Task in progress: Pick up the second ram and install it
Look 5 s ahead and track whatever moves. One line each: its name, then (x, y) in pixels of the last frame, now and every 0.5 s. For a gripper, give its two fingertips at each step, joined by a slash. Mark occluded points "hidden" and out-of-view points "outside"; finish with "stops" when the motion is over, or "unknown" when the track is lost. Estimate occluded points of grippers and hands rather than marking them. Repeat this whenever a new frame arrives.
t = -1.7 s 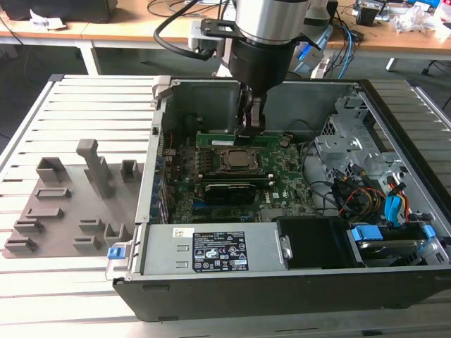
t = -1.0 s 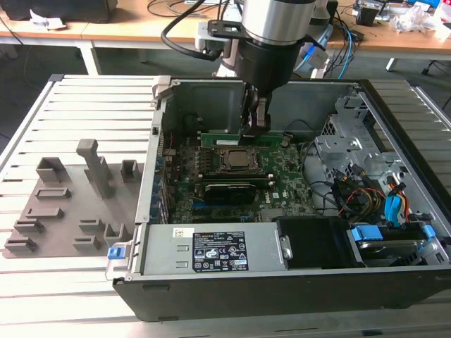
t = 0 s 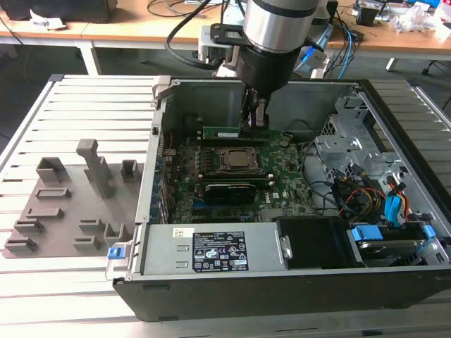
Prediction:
green RAM stick: (242, 134) (242, 136) (242, 139) (242, 142) (242, 144) (242, 146) (242, 148) (242, 150) (242, 154) (241, 157) (240, 160)
gripper: (242, 140)/(242, 142) (243, 143)/(243, 145) (243, 145)/(243, 147) (243, 147)/(243, 149) (244, 150)/(244, 152) (244, 153)/(244, 154) (244, 155)/(244, 156) (244, 156)/(244, 158) (243, 160)/(243, 162) (243, 162)/(243, 164) (243, 165)/(243, 167)

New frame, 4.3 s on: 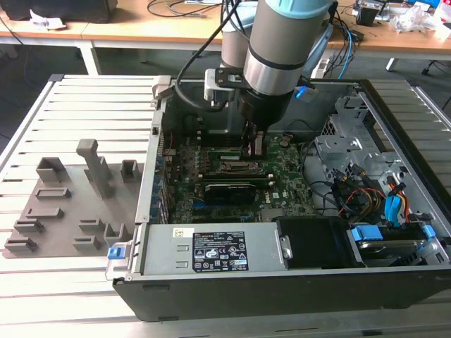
green RAM stick: (242, 156) (241, 159) (239, 162) (238, 165) (237, 168) (237, 170) stops
gripper: (243, 162)/(243, 163) (243, 164)/(243, 166) (242, 167)/(243, 169) (242, 170)/(242, 171) (239, 173)/(239, 174) (238, 175)/(238, 177) stops

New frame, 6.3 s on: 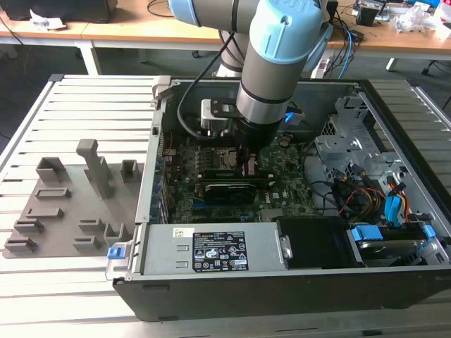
gripper: (238, 178)/(238, 179) (238, 178)/(238, 179) (239, 167)/(239, 172) (240, 155)/(240, 155) (240, 155)/(240, 155) (252, 156)/(252, 156) (263, 163)/(263, 163) (262, 168)/(262, 169) (261, 173)/(261, 174) (258, 171)/(258, 171) (236, 171)/(236, 172)

